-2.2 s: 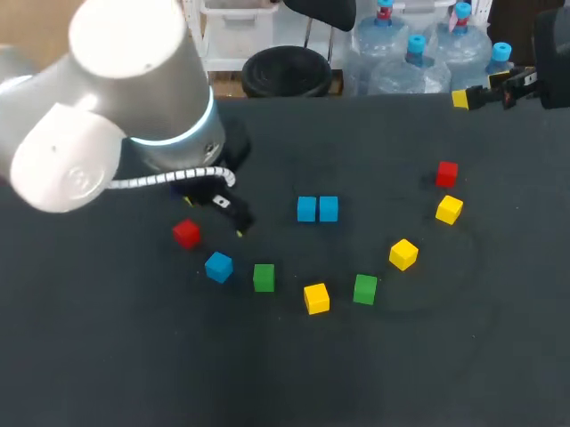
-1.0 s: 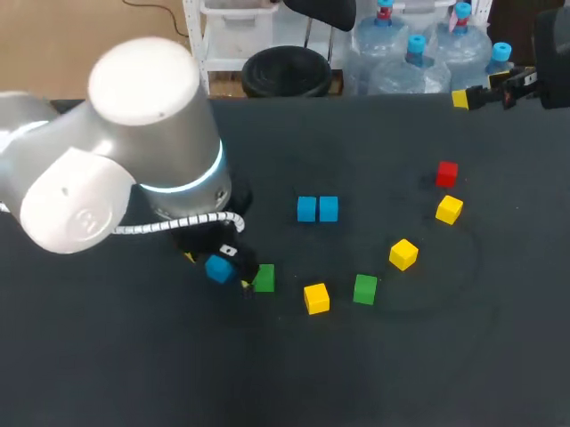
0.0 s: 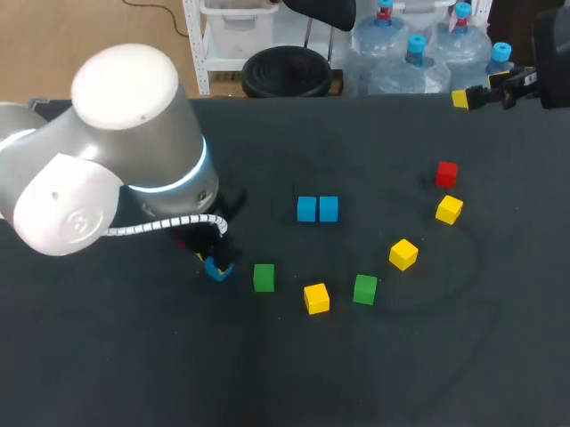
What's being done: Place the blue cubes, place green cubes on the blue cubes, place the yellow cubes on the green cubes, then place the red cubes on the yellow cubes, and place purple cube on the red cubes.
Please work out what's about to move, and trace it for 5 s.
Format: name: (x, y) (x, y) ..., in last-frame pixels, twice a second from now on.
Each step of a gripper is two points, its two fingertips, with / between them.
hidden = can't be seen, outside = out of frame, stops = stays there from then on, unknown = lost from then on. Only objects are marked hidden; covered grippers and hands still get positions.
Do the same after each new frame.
light blue cube: (218, 268) (232, 219) (248, 205) (268, 203) (273, 203) (276, 204) (279, 205) (283, 206) stops
robot's left gripper: (208, 257)/(221, 267) (223, 207)/(232, 221) (247, 192)/(247, 208) (269, 192)/(265, 207) (272, 189)/(272, 202) (276, 192)/(276, 205) (282, 192)/(282, 205) (283, 196)/(282, 208) (282, 198)/(281, 210) (282, 199)/(282, 211) (281, 192)/(280, 222)

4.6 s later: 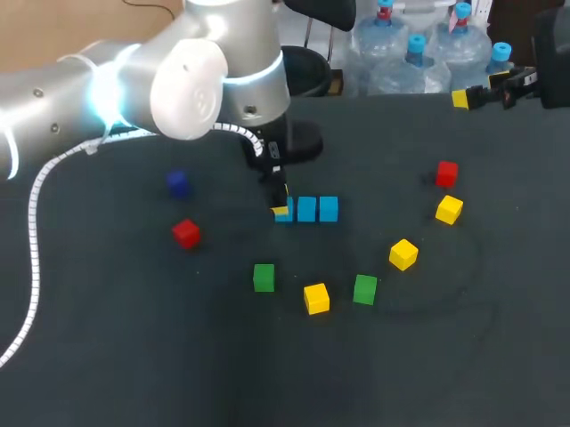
robot's left gripper: (283, 199)/(282, 211) (280, 190)/(280, 223) (282, 200)/(281, 216) (280, 202)/(280, 214) (281, 203)/(280, 215) (281, 193)/(279, 225) (290, 189)/(288, 225) (296, 200)/(294, 217) (296, 203)/(294, 217) (296, 195)/(293, 227) (301, 190)/(299, 224)

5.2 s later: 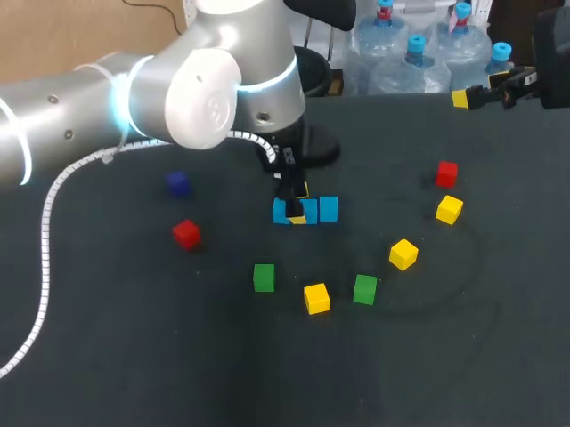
robot's left gripper: (303, 196)/(300, 220) (304, 201)/(302, 218) (302, 203)/(300, 215) (301, 202)/(300, 214) (301, 202)/(300, 214) (300, 201)/(299, 213) (300, 194)/(298, 223) (289, 178)/(287, 214) (282, 185)/(278, 222) (282, 200)/(279, 221) (283, 203)/(282, 216)

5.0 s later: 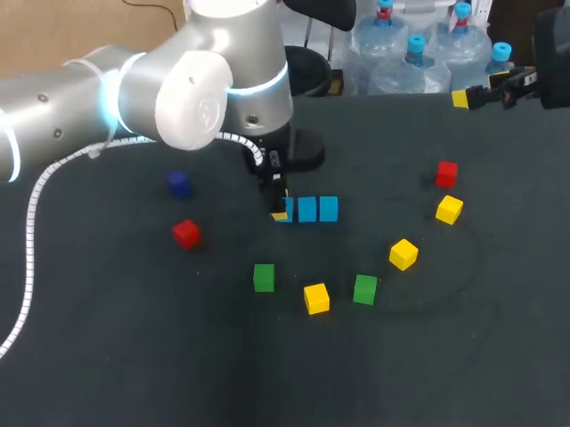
robot's left gripper: (283, 203)/(282, 216) (283, 205)/(282, 217) (283, 204)/(283, 216) (283, 203)/(283, 216) (277, 196)/(279, 223) (257, 174)/(262, 209) (209, 159)/(225, 194) (178, 138)/(214, 172) (148, 135)/(195, 162) stops

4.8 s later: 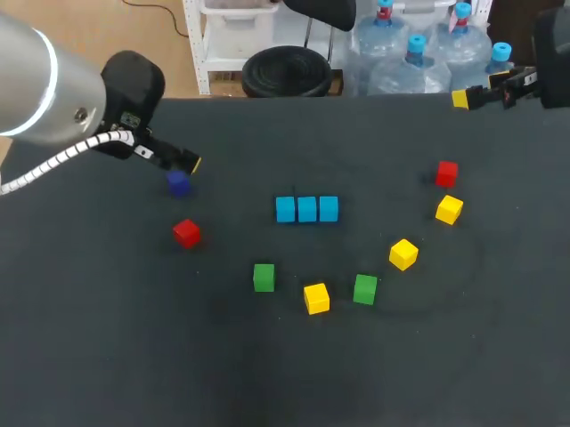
green cube: (365, 289) (365, 289) (365, 289) (365, 289) (365, 289) (365, 289) (365, 289) (365, 288) (364, 286) (363, 285) (361, 244)
robot's right gripper: (457, 100)/(491, 84) (457, 100)/(491, 85) (413, 176)/(432, 142) (425, 217)/(428, 170) (413, 250)/(393, 199) (398, 264)/(386, 219) (377, 286)/(371, 243) (369, 304)/(367, 261) (367, 314)/(366, 272) (364, 296)/(363, 274) (366, 265)/(364, 249)

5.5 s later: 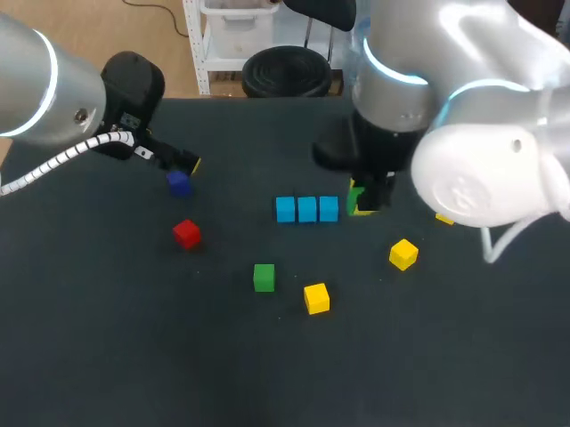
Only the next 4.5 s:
green cube: (359, 201) (337, 194) (326, 191) (320, 190) (318, 193) stops
robot's right gripper: (361, 211)/(358, 195) (339, 204)/(335, 189) (326, 199)/(323, 185) (322, 197)/(321, 184) (319, 201)/(318, 189) (321, 201)/(320, 188) (323, 204)/(322, 191) (323, 211)/(321, 184) (337, 189)/(337, 153) (355, 175)/(360, 137)

